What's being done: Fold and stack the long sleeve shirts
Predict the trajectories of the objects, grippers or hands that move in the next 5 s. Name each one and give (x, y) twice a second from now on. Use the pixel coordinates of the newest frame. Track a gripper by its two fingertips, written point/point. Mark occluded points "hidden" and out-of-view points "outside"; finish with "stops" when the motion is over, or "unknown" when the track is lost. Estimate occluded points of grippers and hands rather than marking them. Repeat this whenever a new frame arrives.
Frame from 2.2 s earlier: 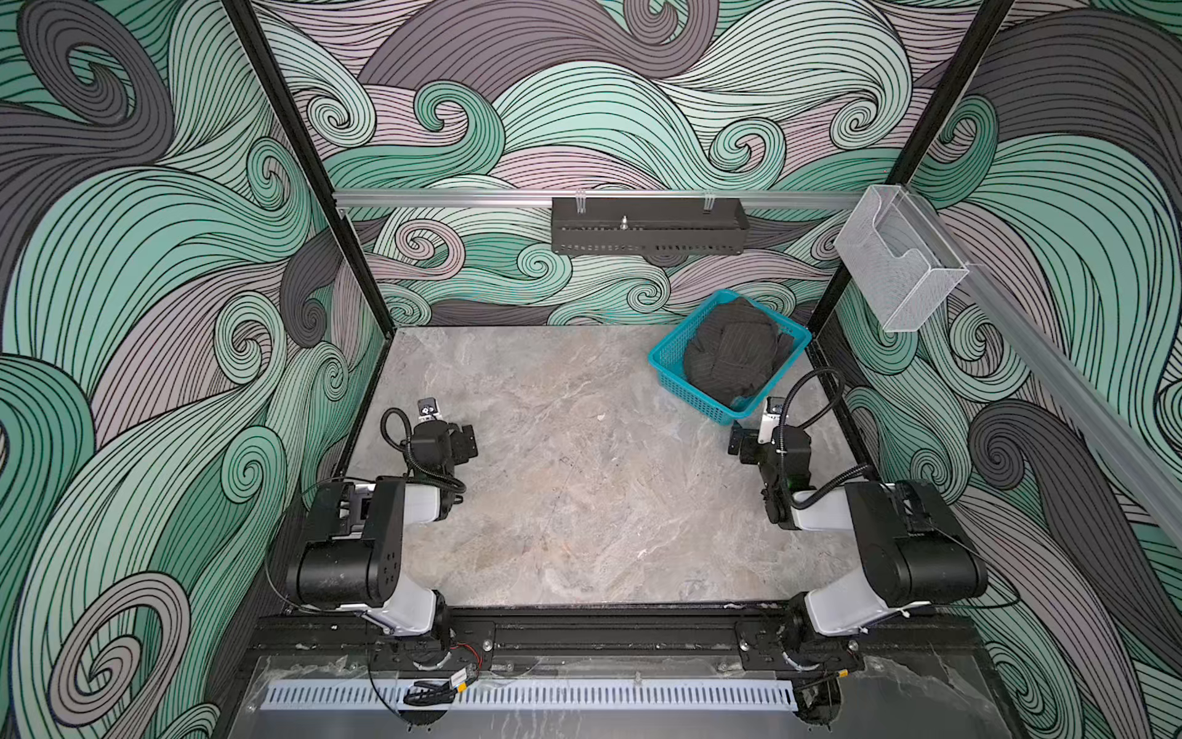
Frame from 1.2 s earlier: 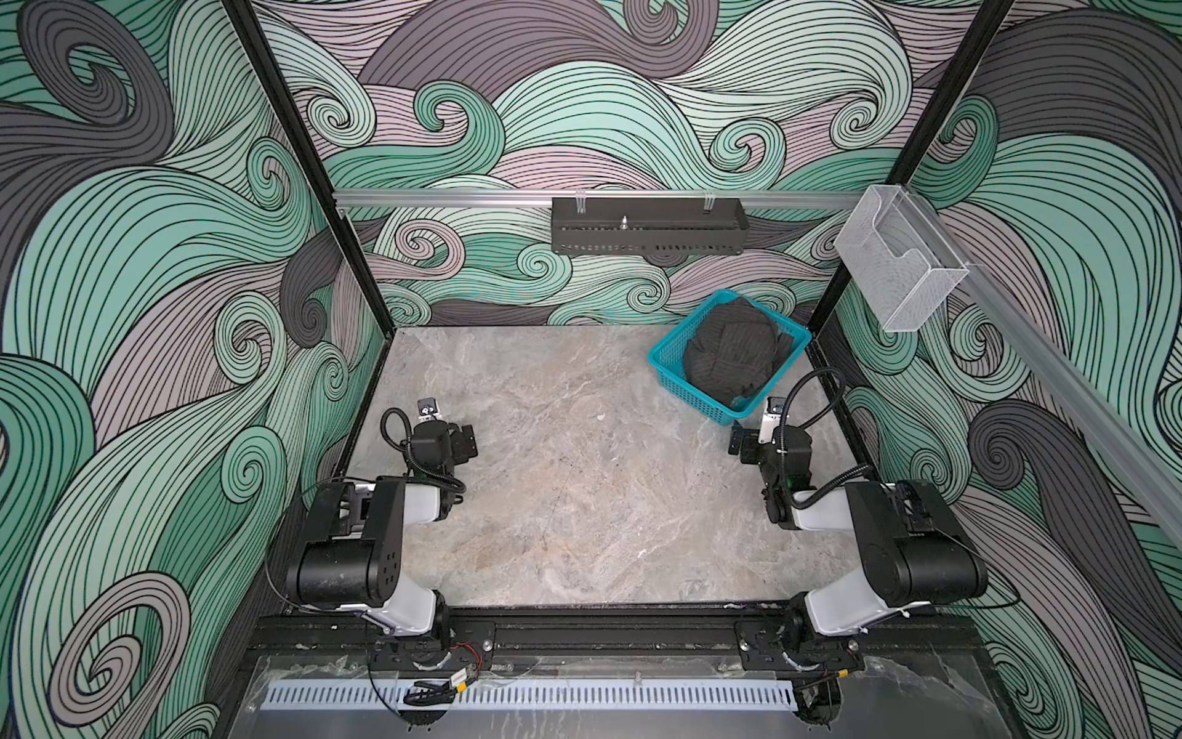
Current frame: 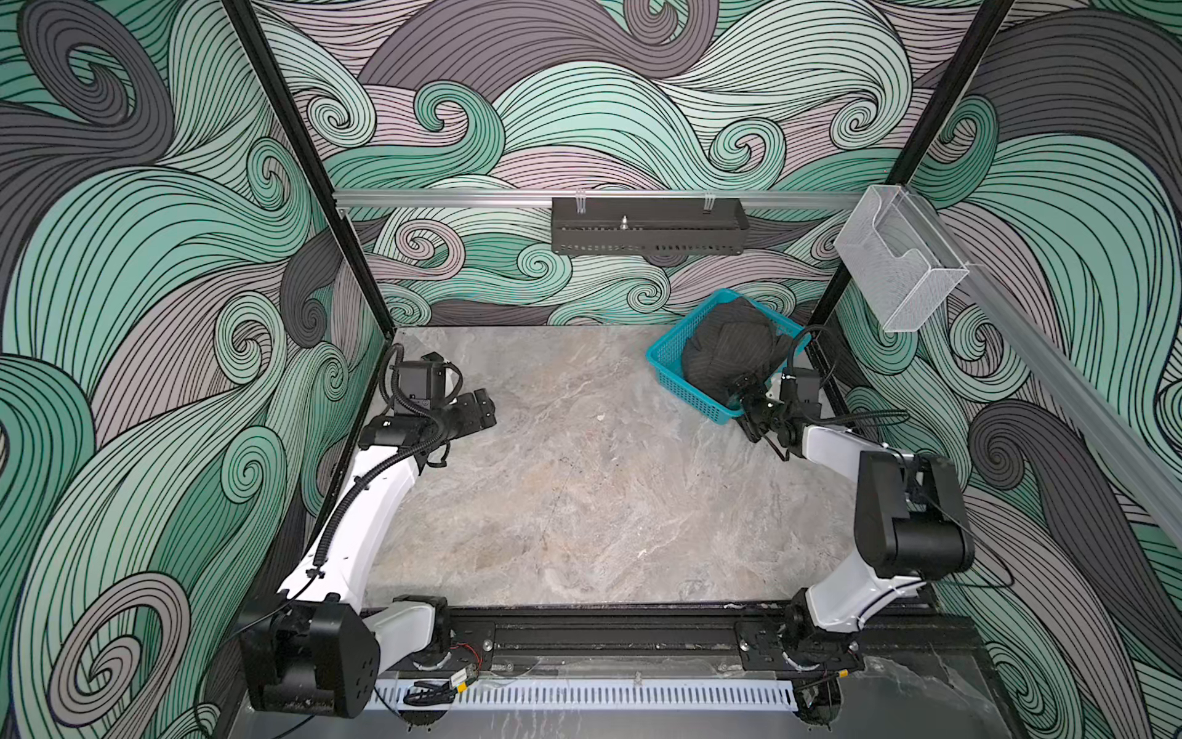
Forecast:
dark pinstriped long sleeve shirt: (733, 351) (687, 334) (685, 333) (685, 333) (701, 320) (714, 310) (656, 349) (563, 412) (589, 477) stops
teal plastic basket: (726, 355) (689, 336) stops
left gripper: (493, 421)/(484, 392) (496, 419)/(486, 389) (499, 416)/(490, 386) (500, 417)/(493, 388) (495, 419)/(489, 388) (482, 432)/(479, 398) (474, 448)/(472, 412) (467, 454)/(464, 416) (473, 467)/(467, 430) (469, 481)/(461, 446) (467, 490)/(456, 456)
right gripper: (742, 425)/(744, 397) (698, 385)/(704, 365) (733, 351)/(737, 333) (710, 338)/(712, 324) (724, 314)/(728, 304) (732, 291)/(735, 283) (671, 303)/(673, 296) (602, 321)/(604, 314) (696, 453)/(696, 432) (616, 468)/(622, 448) (555, 480)/(565, 460)

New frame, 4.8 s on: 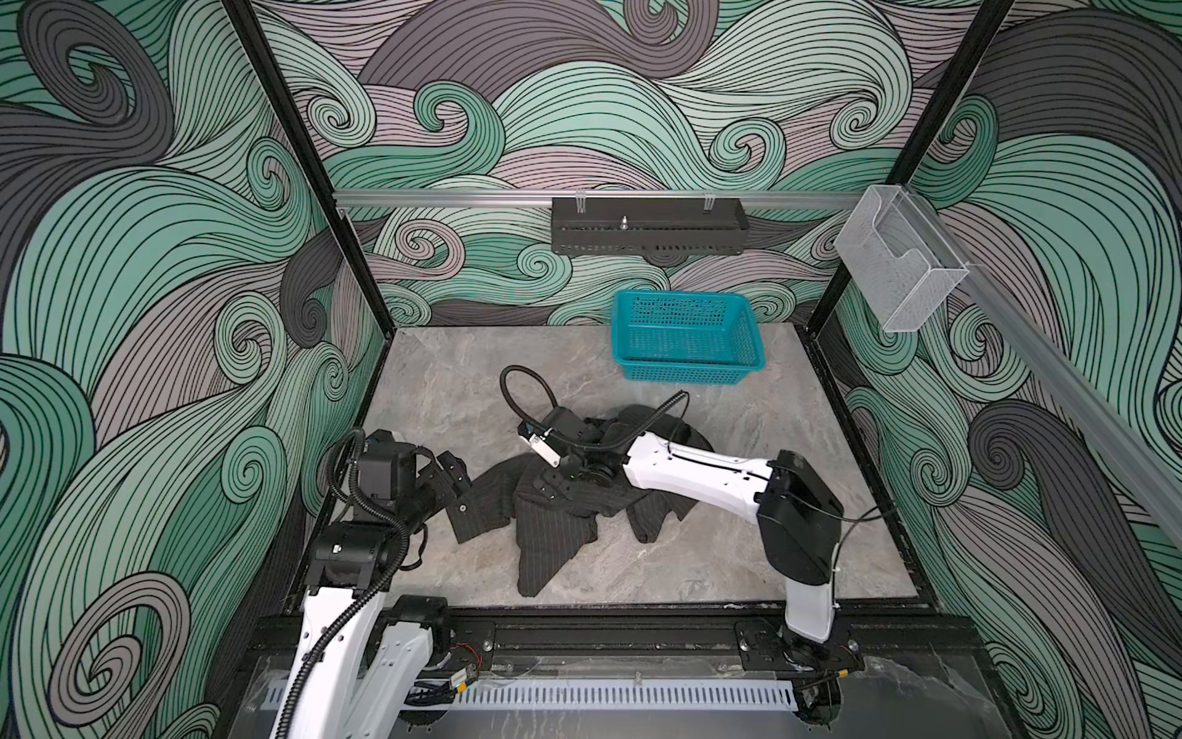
dark pinstriped long sleeve shirt: (589, 477) (589, 477) (589, 477) (589, 477) (592, 475) (610, 461) (652, 441) (694, 444) (690, 439) (621, 411) (628, 419)
left gripper: (467, 490)/(456, 456) (467, 490)/(456, 456) (465, 484)/(452, 452) (447, 477)/(426, 446) (435, 480)/(412, 447) (451, 483)/(432, 452) (516, 498)/(504, 473) (550, 511)/(544, 490) (537, 484)/(536, 469) (483, 355)/(483, 344) (469, 413)/(469, 401)
right gripper: (563, 479)/(573, 458) (539, 483)/(550, 463) (521, 495)/(533, 474) (489, 537)/(496, 519) (482, 505)/(488, 495) (574, 421)/(579, 412) (767, 325)/(771, 315) (876, 322)/(880, 311) (854, 320)/(857, 309) (780, 322)/(782, 311) (784, 341)/(787, 332)

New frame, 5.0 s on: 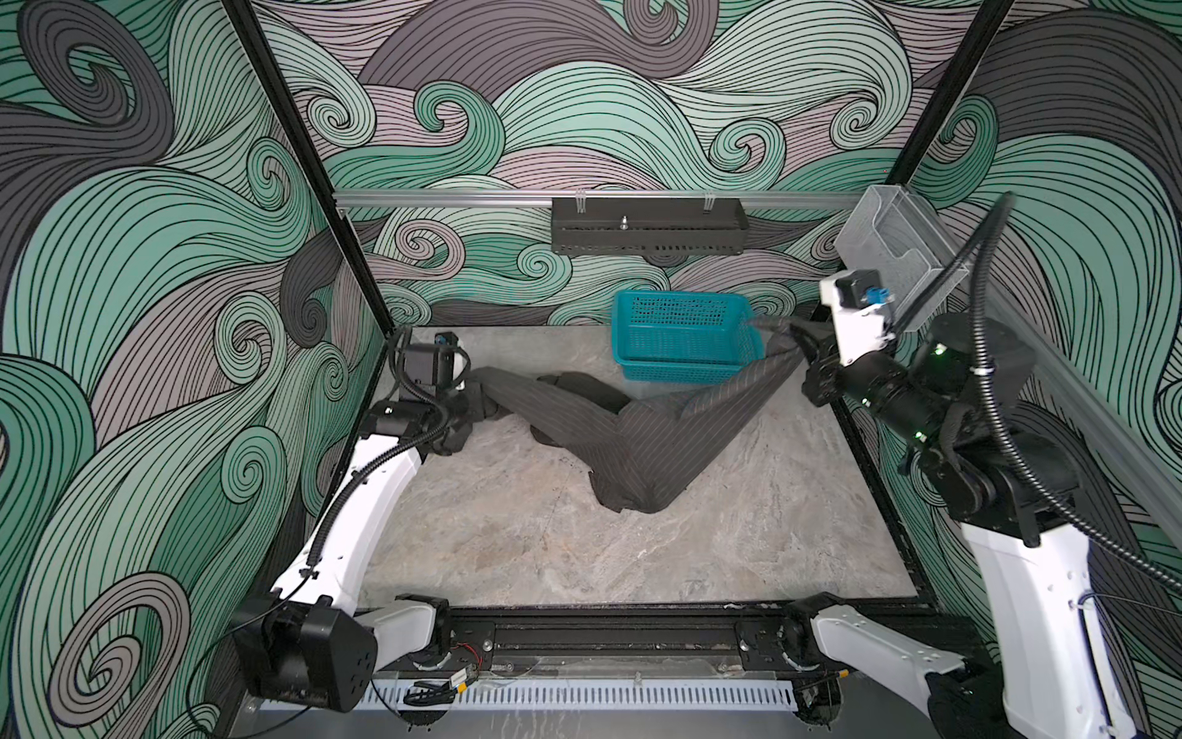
dark pinstriped long sleeve shirt: (630, 418) (596, 438) (571, 458) (574, 471) (574, 475) (587, 471) stops
left gripper: (469, 410)/(469, 399) (467, 448)/(464, 430) (471, 479)/(464, 454) (467, 515)/(478, 491) (456, 519)/(480, 495) (448, 485)/(475, 465) (444, 460)/(472, 439) (448, 459)/(477, 436) (458, 463)/(486, 441) stops
right gripper: (789, 331)/(792, 321) (715, 491)/(719, 481) (658, 623)/(672, 604) (658, 500)/(666, 483) (645, 480)/(650, 462) (667, 478)/(670, 459) (690, 474)/(690, 451) (695, 471)/(695, 439) (698, 477)/(697, 444) stops

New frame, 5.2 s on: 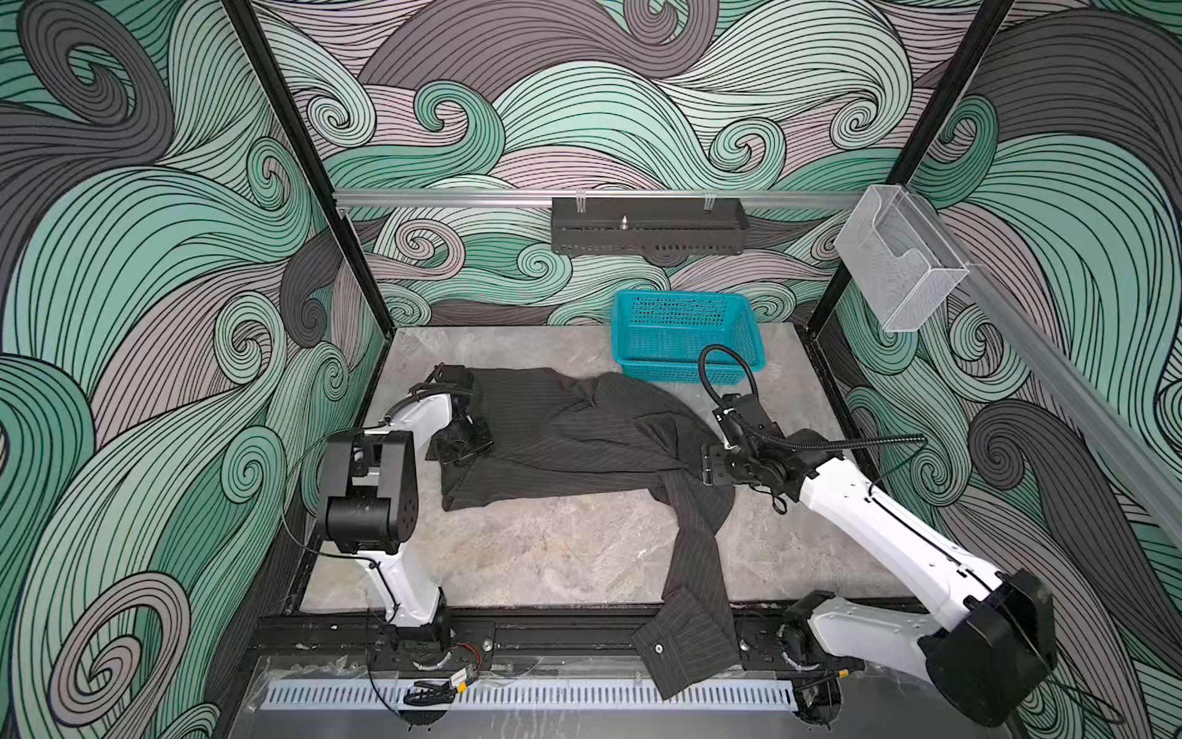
left gripper: (464, 464)/(491, 443) (464, 464)/(493, 443) (458, 507)/(476, 491) (451, 533)/(461, 521) (445, 525)/(458, 510) (455, 510)/(477, 484) (455, 512)/(484, 480) (453, 515)/(482, 482) (465, 513)/(493, 482) (470, 516)/(497, 486) (460, 517)/(486, 488)
right gripper: (704, 482)/(704, 447) (704, 484)/(704, 449) (689, 481)/(689, 450) (678, 479)/(678, 455) (694, 484)/(694, 457) (682, 473)/(678, 445) (667, 451)/(662, 429) (681, 451)/(678, 430) (696, 457)/(693, 434) (702, 446)/(701, 429) (689, 384)/(691, 372)

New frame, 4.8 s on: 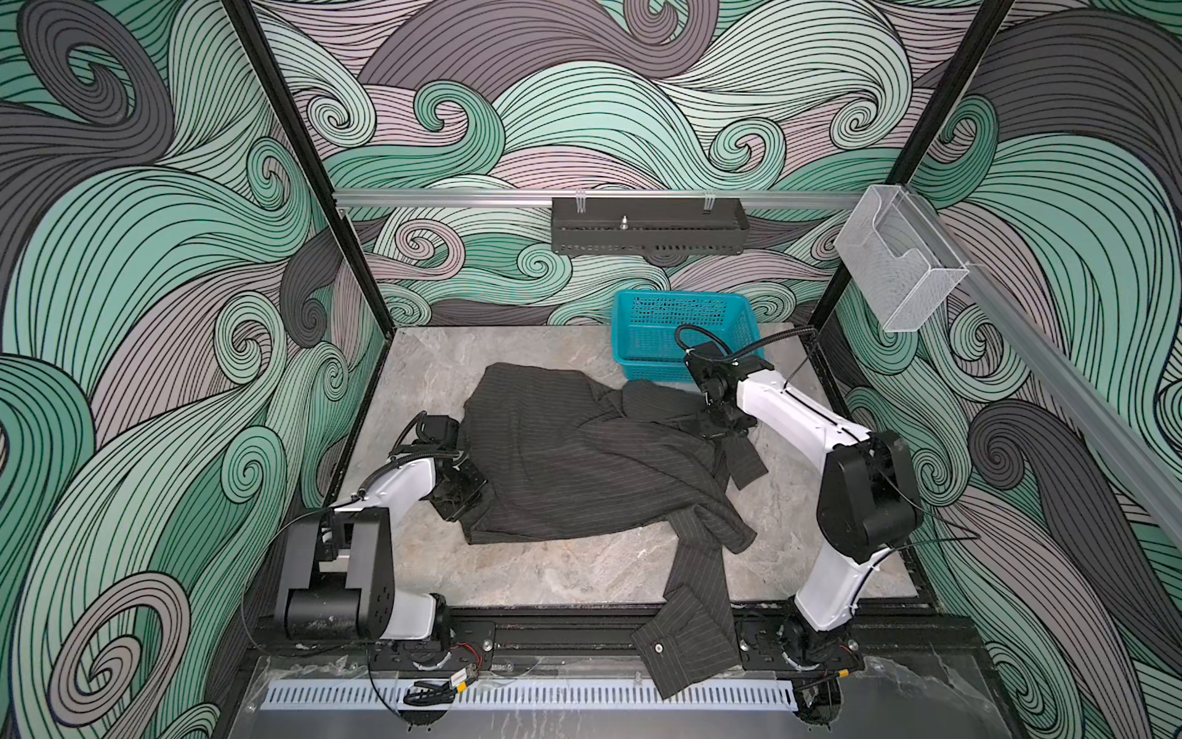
teal plastic basket: (687, 334) (687, 334) (687, 334) (687, 334) (709, 333) (731, 334) (742, 334) stops
left gripper: (460, 517)/(486, 488) (460, 517)/(486, 488) (460, 517)/(486, 488) (457, 514)/(483, 485) (456, 514)/(482, 484) (455, 513)/(481, 483) (451, 507)/(478, 477) (466, 513)/(494, 485) (481, 530)/(506, 504) (466, 539)/(491, 510) (484, 523)/(512, 496)
right gripper: (706, 434)/(706, 421) (664, 315)/(668, 306) (624, 305)/(628, 296) (570, 345)/(576, 336) (599, 356)/(604, 345) (620, 352)/(624, 341) (624, 347)/(628, 329) (664, 421)/(662, 393) (673, 503)/(670, 478) (675, 525)/(675, 499) (704, 480)/(707, 453)

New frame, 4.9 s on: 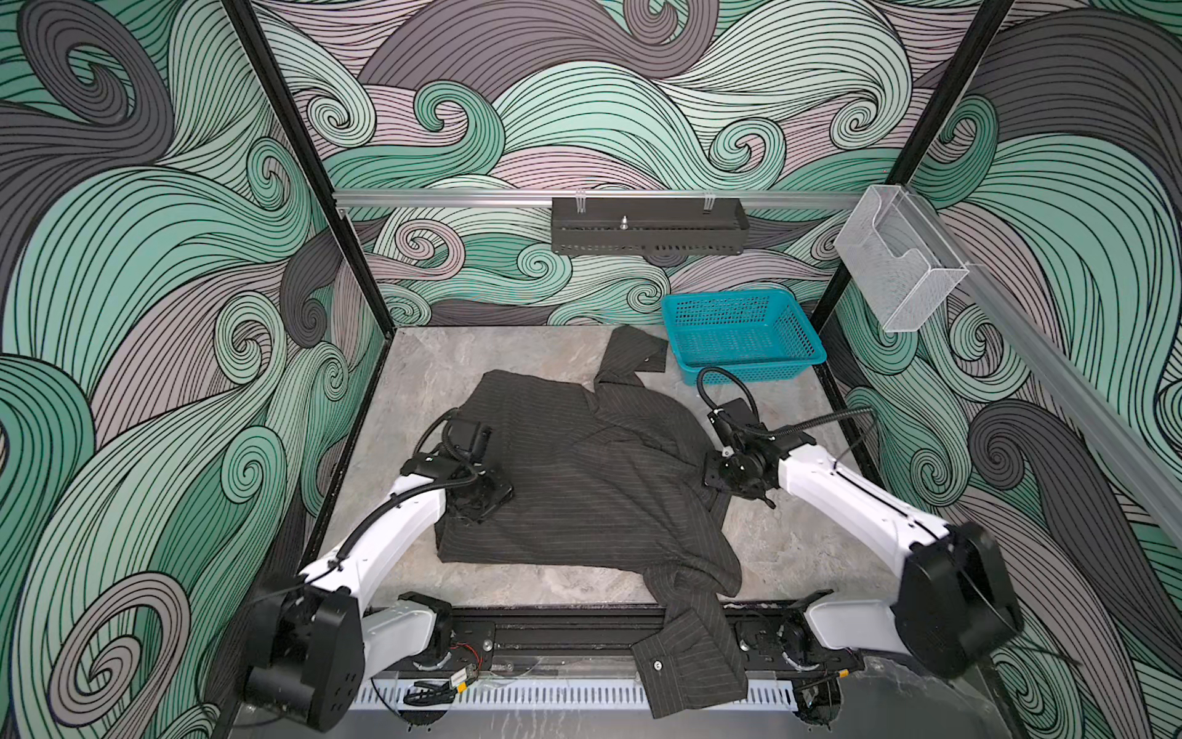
left gripper: (482, 519)/(510, 491) (493, 539)/(519, 514) (471, 524)/(498, 497) (464, 530)/(491, 500) (458, 525)/(487, 495) (475, 425)/(503, 404) (443, 438)/(470, 417) (430, 458)/(458, 436) (438, 453)/(467, 432) stops
right gripper: (704, 484)/(707, 454) (707, 464)/(707, 445) (709, 451)/(710, 424) (681, 496)/(681, 467) (673, 539)/(670, 508) (685, 480)/(684, 451) (687, 459)/(688, 432) (658, 421)/(658, 395) (619, 396)/(619, 374) (604, 382)/(604, 364) (603, 373)/(603, 354)

